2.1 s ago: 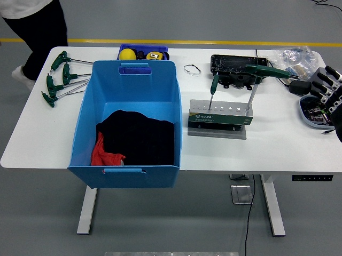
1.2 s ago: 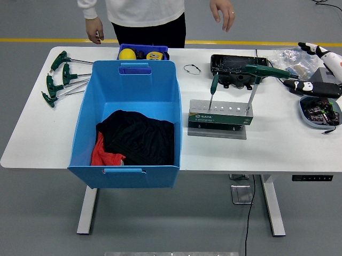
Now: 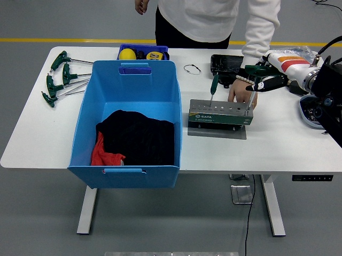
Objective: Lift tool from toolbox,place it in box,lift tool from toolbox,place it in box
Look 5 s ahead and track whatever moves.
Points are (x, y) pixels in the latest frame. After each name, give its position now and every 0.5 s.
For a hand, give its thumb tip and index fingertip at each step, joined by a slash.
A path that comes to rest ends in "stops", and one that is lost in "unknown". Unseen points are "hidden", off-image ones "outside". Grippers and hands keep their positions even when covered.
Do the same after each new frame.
large green T-handle hex key: (261, 84) (261, 84) (260, 85) (261, 85) (262, 79) (265, 65) (266, 41) (249, 19) (188, 26) (143, 77) (137, 108)
robot hand: (246, 89)/(258, 64) (243, 90)/(262, 67) (241, 88)/(262, 68) (241, 85)/(264, 68) (246, 78)/(267, 63) (250, 62)/(274, 47) (251, 36)/(276, 22) (233, 8)/(258, 0) (170, 16)/(191, 8) (126, 76)/(139, 48) (125, 105)/(129, 78)
human hand on the left: (145, 12)/(142, 14) (148, 11)/(145, 14) (147, 11)/(144, 14) (147, 12)/(145, 15) (148, 13)/(145, 15) (148, 14)/(146, 18) (148, 17)/(146, 20) (149, 18)/(146, 21) (149, 16)/(146, 18) (149, 14)/(146, 17) (150, 13)/(147, 16)
human hand on the right: (230, 102)/(239, 107) (230, 102)/(239, 107) (230, 102)/(239, 107) (230, 102)/(239, 107) (230, 102)/(239, 107) (232, 100)/(239, 105) (214, 74)/(219, 79) (192, 56)/(197, 61) (203, 96)/(207, 102) stops

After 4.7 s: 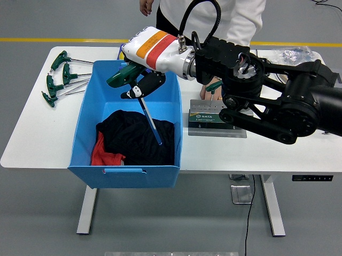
large green T-handle hex key: (138, 95) (137, 116) (131, 122) stops
robot hand: (121, 96)/(130, 66) (128, 110)/(128, 86) (132, 106)/(134, 83) (151, 95)/(156, 71) (161, 92)/(166, 69) (170, 105)/(174, 84) (187, 108)/(192, 89) (195, 111)/(202, 92) (198, 113)/(206, 94) (201, 115)/(209, 96) (204, 118)/(211, 99)

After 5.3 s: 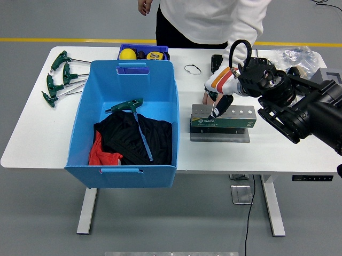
small green T-handle hex key: (215, 99) (217, 100) (219, 101) (219, 99) (218, 92) (215, 80) (206, 68) (182, 50) (146, 66) (128, 103) (131, 122)
robot hand: (208, 118)/(214, 99) (209, 120)/(217, 101) (208, 120)/(218, 102) (207, 117)/(217, 98) (206, 108)/(216, 88) (201, 95)/(213, 75) (189, 83)/(206, 63) (161, 65)/(182, 43) (125, 82)/(146, 58) (111, 122)/(126, 97) (127, 137)/(129, 115)
human hand on the left: (148, 13)/(145, 15) (147, 13)/(144, 15) (153, 9)/(150, 12) (153, 7)/(150, 10) outside outside outside outside outside outside outside
human hand on the right: (204, 103)/(209, 107) (206, 103)/(212, 107) (227, 101)/(236, 107) (199, 52)/(204, 59) (161, 18)/(165, 23) (137, 15)/(142, 20) outside outside outside outside outside

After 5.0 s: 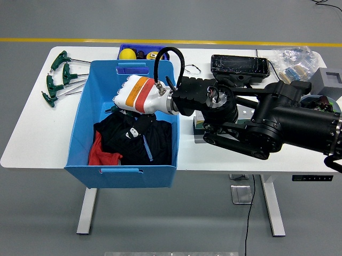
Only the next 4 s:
small green T-handle hex key: (131, 122) (136, 133) (138, 136) stops
robot hand: (127, 137)/(129, 115) (129, 138)/(118, 113) (125, 118)/(110, 90) (113, 88)/(104, 55) (165, 7)/(168, 0) outside outside outside (341, 45)/(335, 25)

